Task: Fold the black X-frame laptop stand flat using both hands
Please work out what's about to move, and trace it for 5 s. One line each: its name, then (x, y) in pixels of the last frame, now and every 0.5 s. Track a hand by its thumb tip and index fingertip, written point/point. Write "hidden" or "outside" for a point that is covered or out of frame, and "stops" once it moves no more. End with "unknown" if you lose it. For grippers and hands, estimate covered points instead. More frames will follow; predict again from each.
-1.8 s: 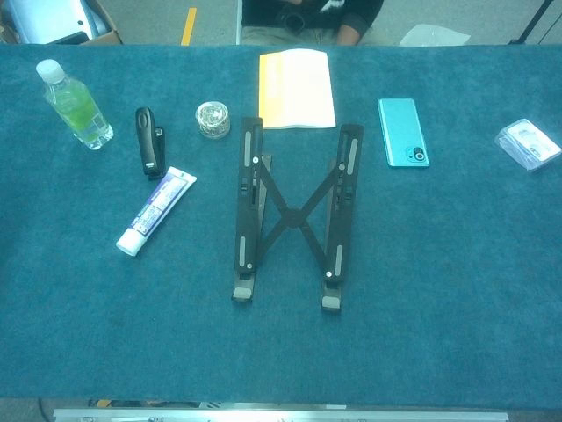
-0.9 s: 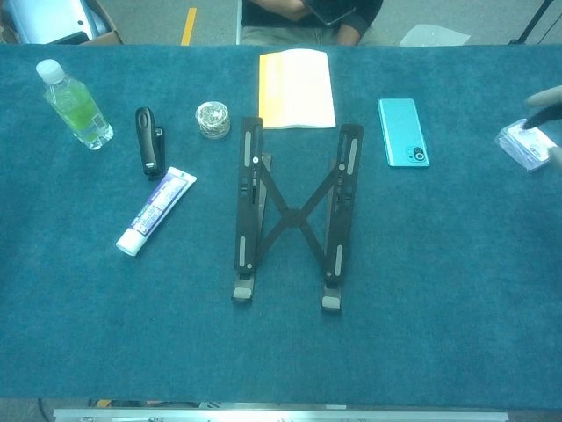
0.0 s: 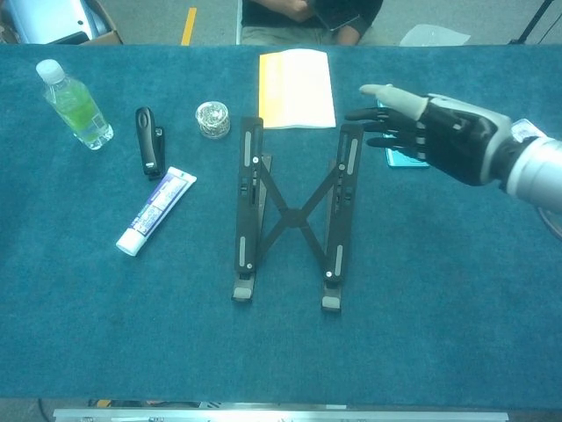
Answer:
black X-frame laptop stand: (295, 213) (288, 219) (284, 225) (282, 239) (280, 247) (281, 250) (287, 249) (282, 248) (275, 248) stops
right robot hand: (377, 93)/(361, 89) (341, 112)/(325, 104) (352, 119)/(325, 107) (359, 158)/(312, 138) (362, 194)/(306, 168) (364, 210)/(308, 184) (363, 204)/(315, 180) (368, 176)/(322, 161) (368, 163)/(324, 157) (347, 215)/(312, 208) (350, 198)/(307, 187)

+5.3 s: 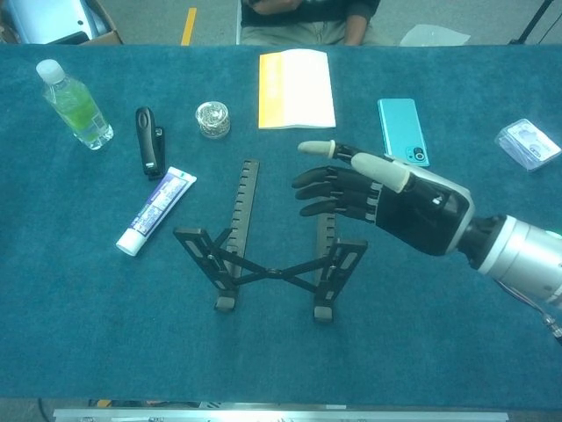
left robot hand: outside outside outside (10, 159)/(32, 143) (54, 164)/(76, 152) (106, 174)/(130, 163) (149, 171)/(176, 161) (187, 186)/(212, 177) (190, 205)/(213, 195) (186, 189)/(209, 180) (205, 182)/(228, 175)
right robot hand: (353, 161)/(299, 147) (400, 146)/(340, 132) (459, 115)/(391, 98) (483, 114)/(411, 96) (470, 134)/(405, 105) (465, 140)/(404, 110) (461, 145)/(402, 117) (461, 154)/(402, 125) (466, 155)/(407, 126) (472, 150)/(410, 122) (477, 149)/(416, 120)

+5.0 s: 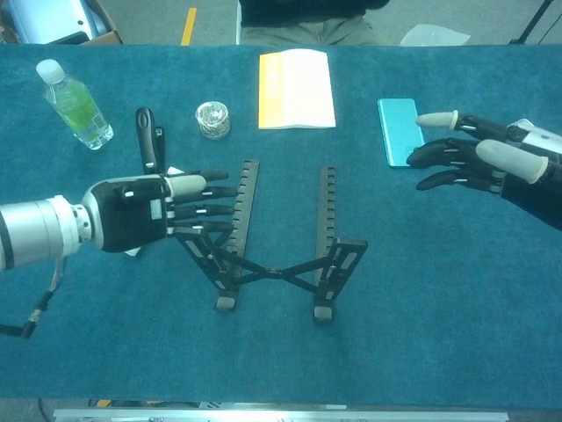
black X-frame laptop stand: (275, 249) (275, 249) (274, 251) (273, 251) (273, 251) (273, 251) (273, 250) (274, 248) (276, 240) stops
left robot hand: (205, 182)/(228, 175) (209, 203)/(232, 195) (207, 222)/(230, 215) (190, 203)/(214, 193) (150, 170)/(176, 158) (116, 158)/(142, 146) (102, 153)/(129, 140) (94, 143)/(122, 129) (87, 139)/(115, 124) (88, 153)/(118, 134) (114, 196)/(152, 164)
right robot hand: (477, 149)/(416, 120) (483, 148)/(422, 120) (488, 149)/(428, 121) (482, 164)/(420, 123) (446, 215)/(392, 122) (384, 270)/(345, 131) (342, 279)/(310, 147) (326, 256)/(306, 134) (336, 222)/(328, 109) (359, 200)/(348, 86) (386, 211)/(354, 91)

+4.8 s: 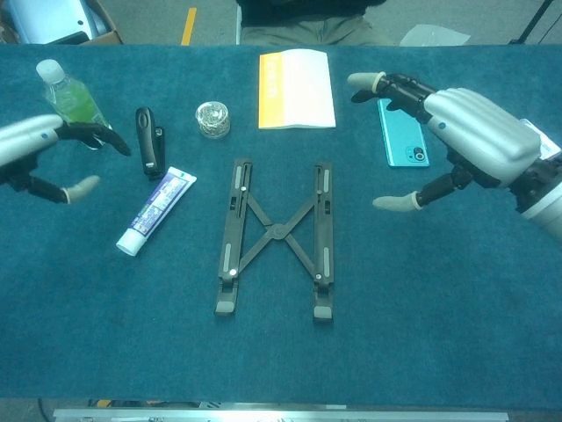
left robot hand: (97, 179)/(129, 154) (139, 221)/(185, 179) (184, 231)/(234, 193) (208, 241)/(258, 207) (212, 229)/(260, 197) (217, 225)/(265, 194) (221, 224)/(269, 193) (223, 223)/(269, 191) (225, 224)/(272, 191) (233, 226)/(279, 191) (245, 231)/(286, 193)
right robot hand: (374, 203)/(349, 80) (405, 223)/(362, 108) (416, 236)/(369, 134) (400, 251)/(344, 160) (381, 252)/(320, 173) (369, 254)/(303, 186) (357, 256)/(289, 198) (341, 261)/(274, 209) (333, 261)/(265, 209) (329, 258)/(261, 205) (321, 257)/(253, 202)

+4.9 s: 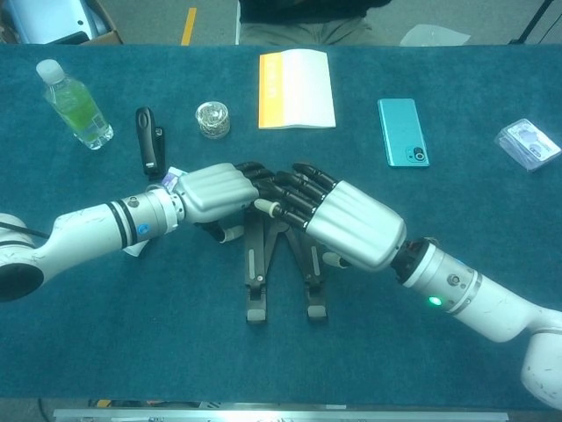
black X-frame laptop stand: (282, 241) (284, 244) (283, 245) (283, 245) (283, 245) (283, 245) (281, 245) (277, 245) (271, 245) stops
left robot hand: (243, 230)/(284, 193) (250, 234)/(290, 195) (231, 208)/(275, 168) (153, 150)/(185, 92) (26, 141)/(43, 69) outside outside outside outside outside outside
right robot hand: (323, 257)/(255, 203) (314, 256)/(249, 200) (328, 244)/(263, 172) (364, 242)/(297, 156) (367, 256)/(284, 189) (335, 255)/(241, 222) (322, 264)/(229, 240) (311, 270)/(219, 250) (305, 270)/(216, 247) (299, 270)/(215, 246) (291, 267)/(214, 243)

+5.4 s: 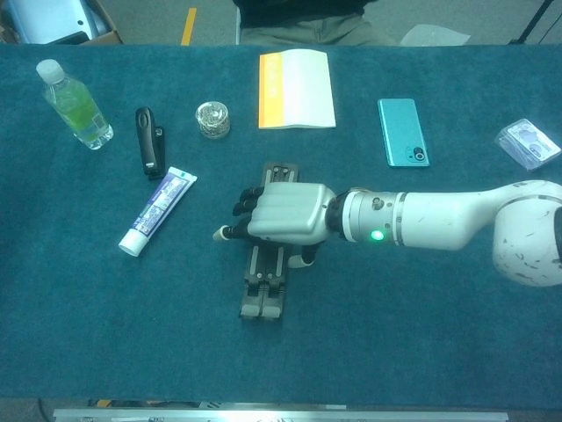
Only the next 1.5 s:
right robot hand: (289, 262)/(214, 236) (313, 218)/(250, 171) (427, 155)/(391, 77) (533, 146)/(517, 53)

